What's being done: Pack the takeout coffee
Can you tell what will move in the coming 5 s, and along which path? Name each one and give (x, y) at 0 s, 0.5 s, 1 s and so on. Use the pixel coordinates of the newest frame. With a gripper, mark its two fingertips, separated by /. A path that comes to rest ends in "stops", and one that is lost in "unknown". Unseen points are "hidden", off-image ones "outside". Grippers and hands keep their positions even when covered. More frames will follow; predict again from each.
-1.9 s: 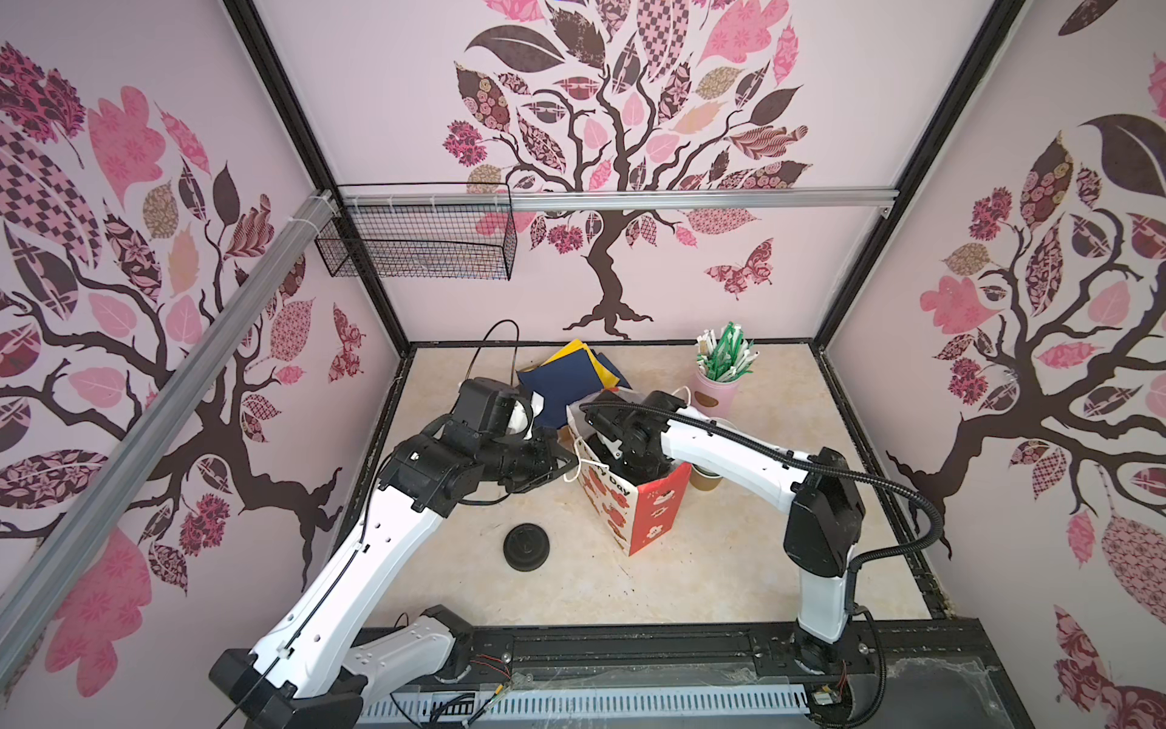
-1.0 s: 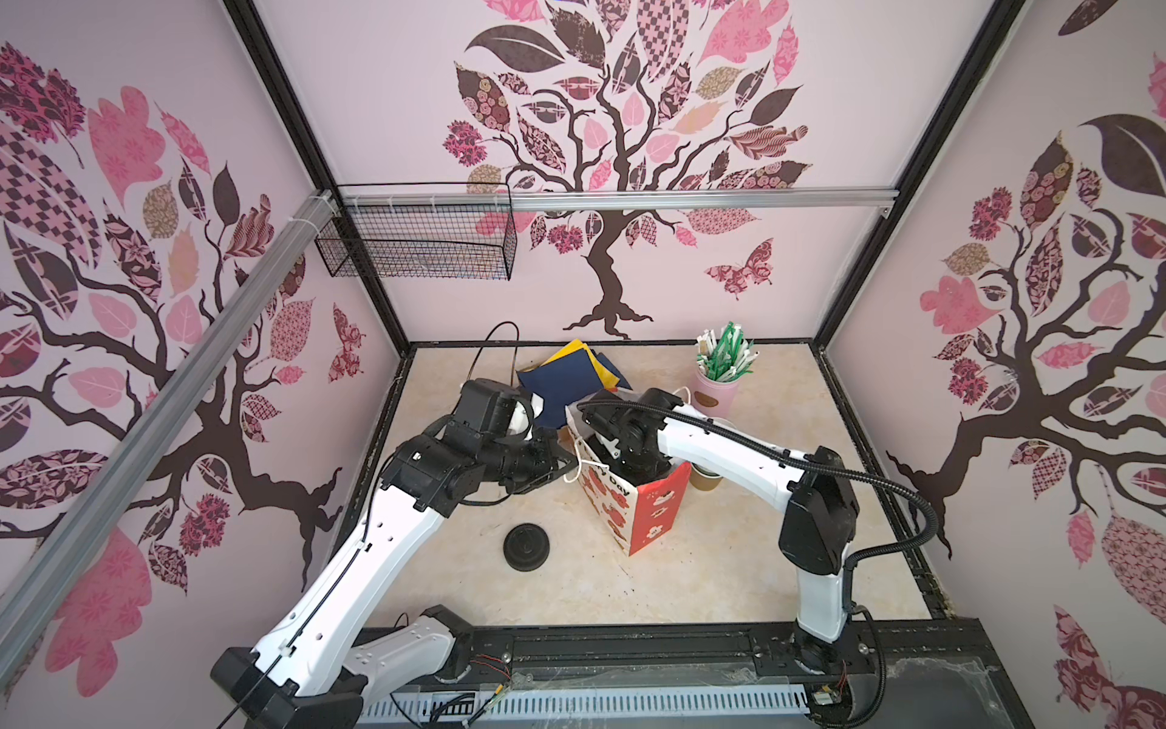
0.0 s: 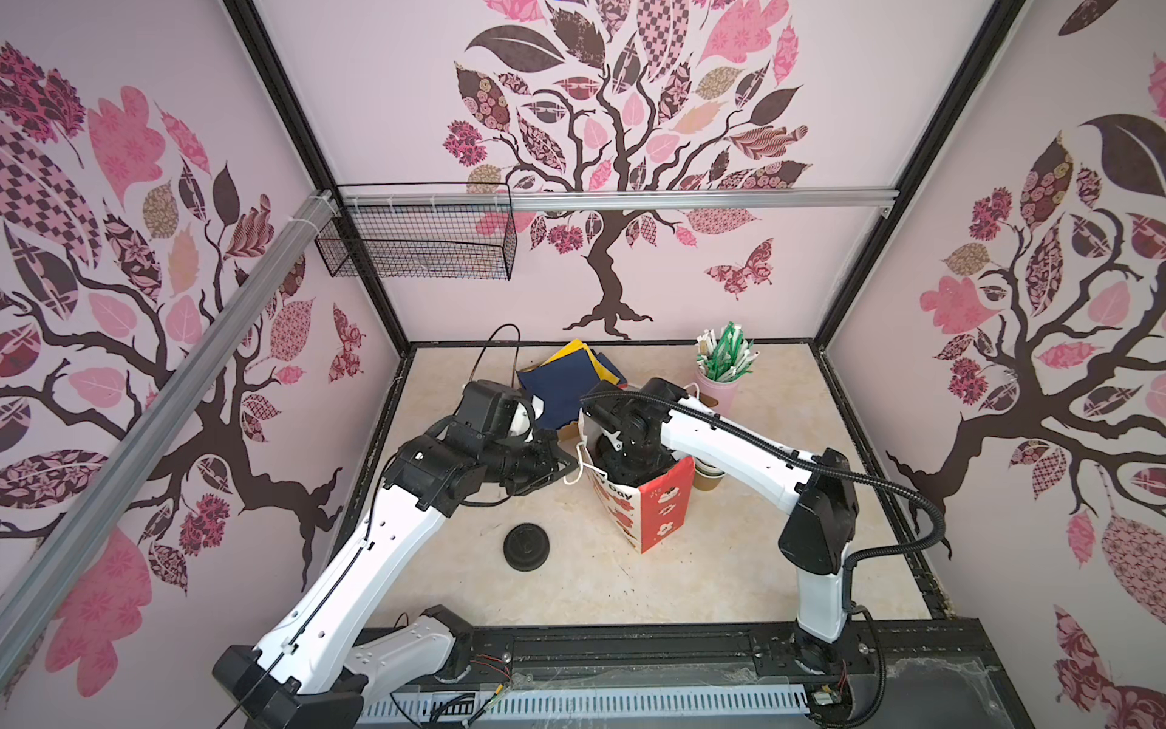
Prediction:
robot's left gripper: (575, 465)/(576, 465) (576, 465)/(577, 465) (571, 467)/(590, 457) (581, 450)/(603, 435) (594, 447)/(597, 446) (596, 451)/(597, 451) (590, 447)/(590, 447) (592, 449)/(593, 449) (589, 448)/(590, 447) (584, 451)/(584, 451) (579, 451)/(579, 450)

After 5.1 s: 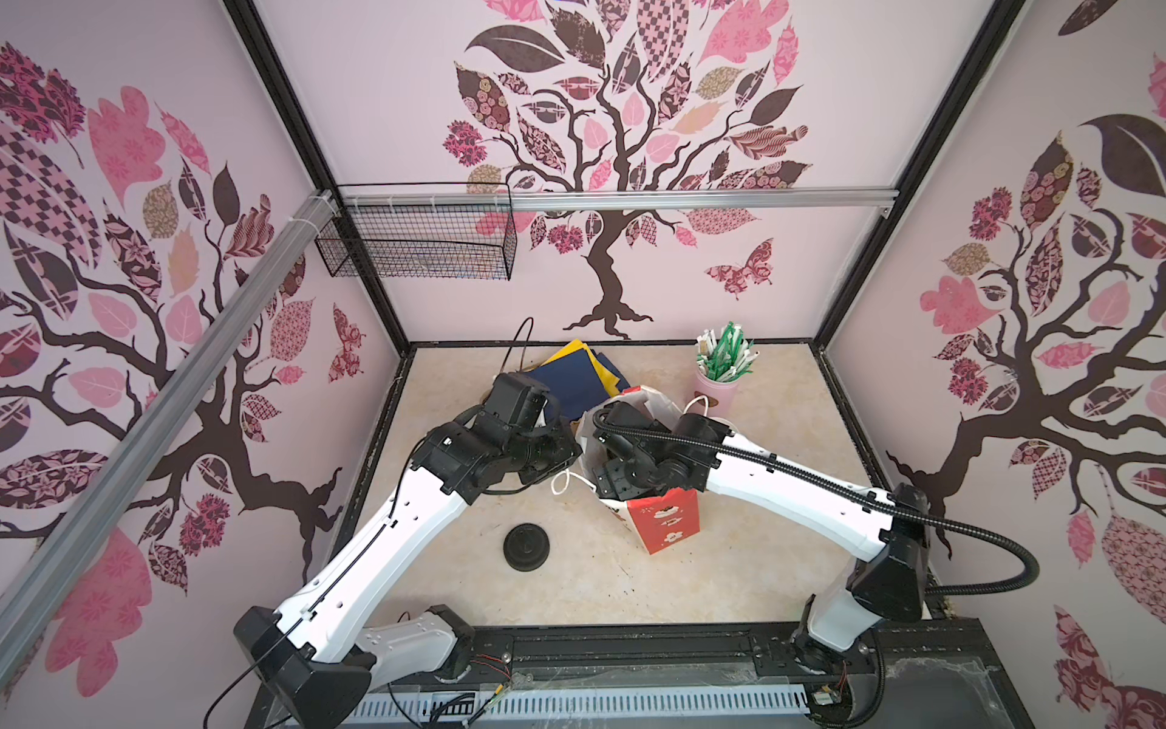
robot's left gripper: (579, 451)/(580, 450) (577, 449)/(585, 444) (557, 444)/(581, 433) (588, 456)/(611, 472) (599, 472)/(617, 490) (571, 451)/(594, 462) (550, 445)/(578, 450) (543, 437)/(579, 436) (541, 427)/(576, 421) (537, 404)/(573, 401) (546, 381)/(583, 381)
robot's right gripper: (602, 485)/(644, 466) (594, 490)/(635, 474) (597, 489)/(638, 476) (603, 485)/(638, 477) (613, 476)/(639, 470) (615, 465)/(645, 459) (614, 438)/(648, 431) (745, 392)/(786, 398) (744, 415)/(779, 427) (737, 366)/(765, 376) (725, 307)/(745, 314)

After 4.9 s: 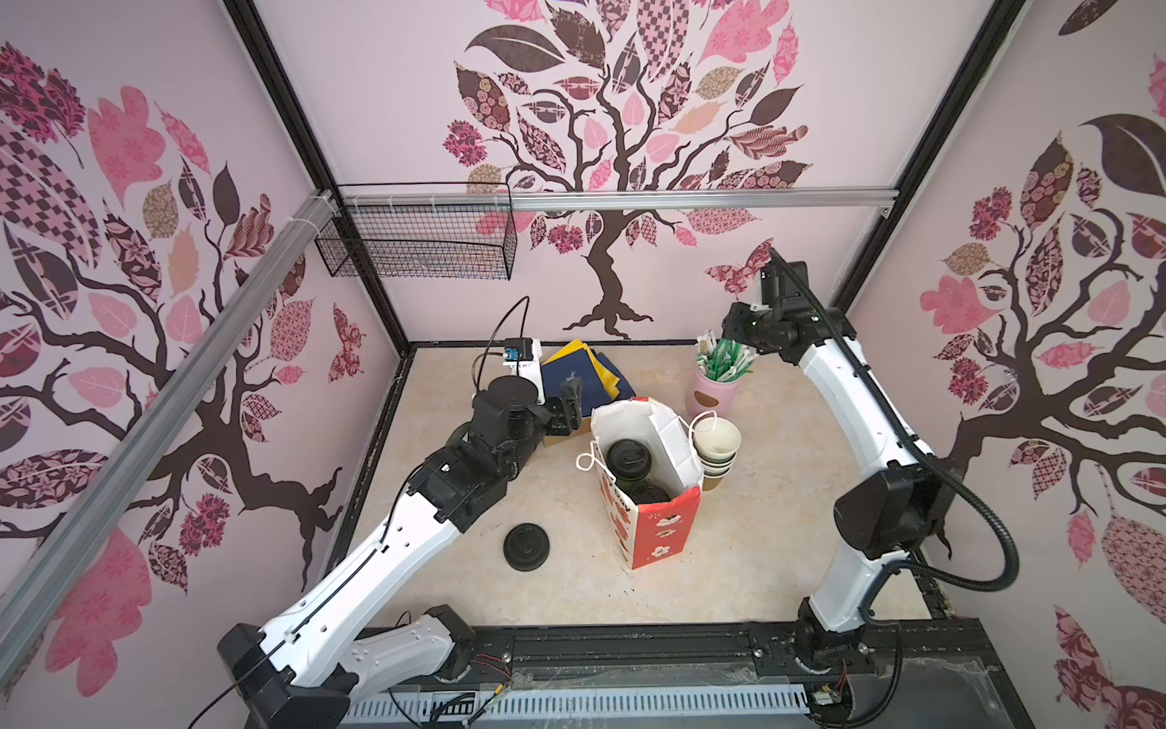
robot's right gripper: (725, 321)/(746, 327) (721, 310)/(741, 317) (717, 310)/(732, 315) (723, 312)/(733, 315) (725, 320)/(729, 321) (729, 312)/(730, 312) (737, 303)/(738, 303) (726, 308)/(737, 312) (722, 314)/(732, 318) (719, 324)/(725, 326) (721, 327)/(721, 327)

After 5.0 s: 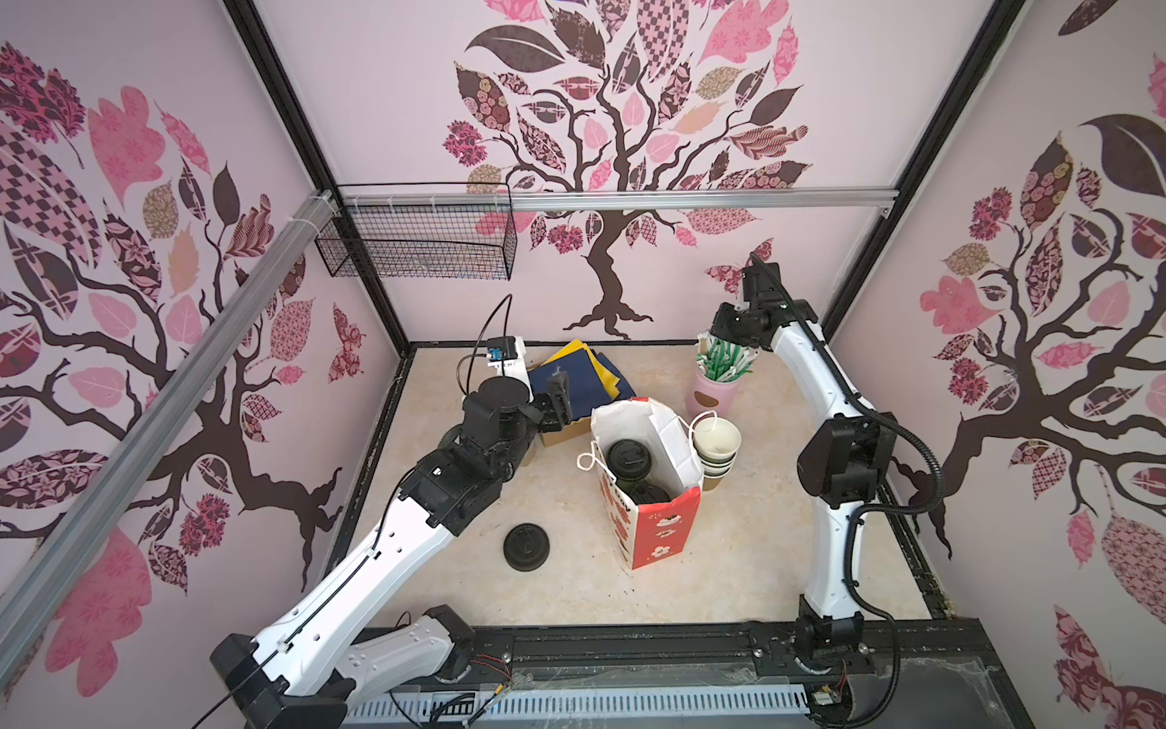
green wrapped straw: (723, 359) (725, 355) (734, 337) (754, 333) (706, 390) (658, 448) (633, 468) hidden hidden hidden hidden
robot's left gripper: (530, 379)/(566, 375) (531, 383)/(566, 379) (530, 394)/(566, 390) (523, 400)/(558, 397) (530, 414)/(565, 411) (544, 429)/(576, 427) (545, 431)/(578, 428) (548, 429)/(581, 426) (546, 422)/(579, 418) stops
robot's right gripper: (721, 327)/(721, 327) (733, 318)/(733, 318) (776, 297)/(776, 297) (816, 282)/(817, 282) (778, 312)/(779, 312) (668, 392)/(669, 392) (627, 432)/(627, 432) (628, 387)/(643, 385) (715, 333)/(730, 335) (738, 343)/(755, 349) (740, 348)/(752, 351)

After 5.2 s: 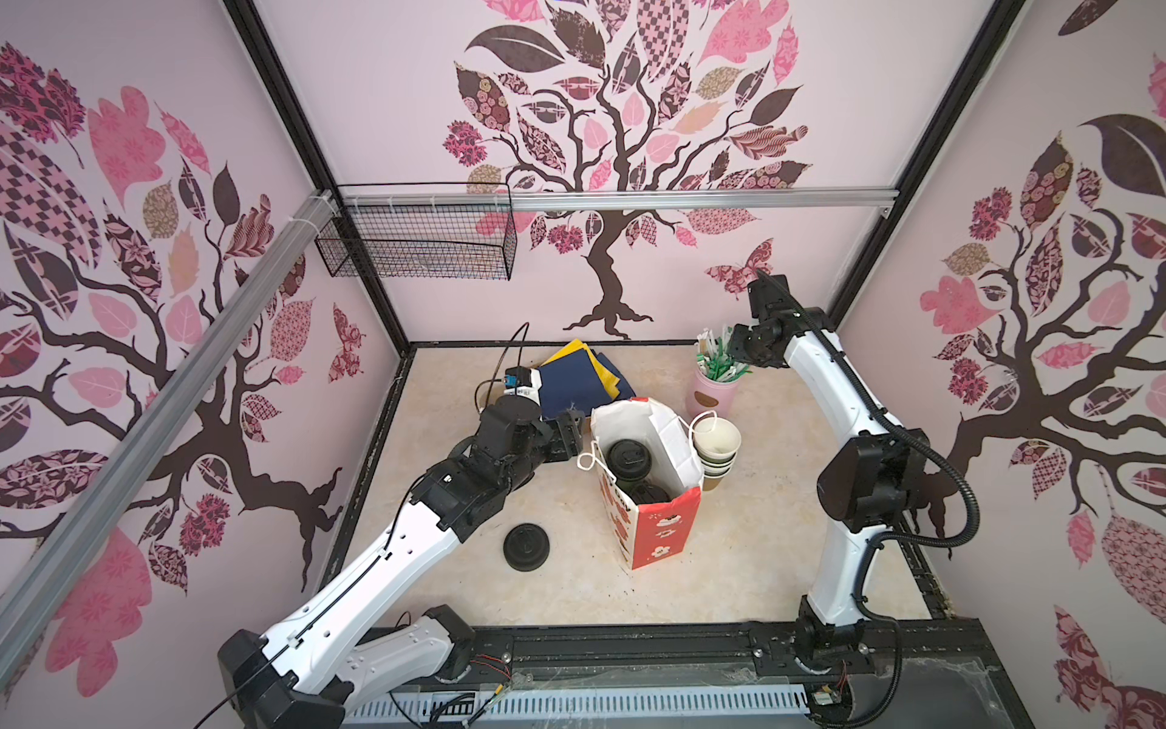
white wrapped straw: (732, 366) (732, 366) (732, 366) (732, 366) (732, 366) (732, 363) (737, 350) (749, 328) (682, 419) (642, 465) (623, 477)
robot's left gripper: (550, 421)/(584, 416) (550, 421)/(583, 416) (550, 421)/(583, 416) (548, 420)/(581, 416) (547, 420)/(580, 416) (548, 419)/(583, 414) (550, 418)/(585, 415) (559, 430)/(592, 428) (565, 435)/(598, 434) (553, 432)/(587, 429) (543, 431)/(578, 426)
robot's right gripper: (740, 351)/(748, 353) (744, 348)/(745, 348) (744, 347)/(747, 348) (740, 354)/(744, 355) (740, 353)/(742, 353) (748, 339)/(750, 340) (779, 309)/(783, 310) (791, 298)/(792, 298) (695, 376)/(696, 376) (641, 427)/(642, 427) (607, 442)/(618, 436)

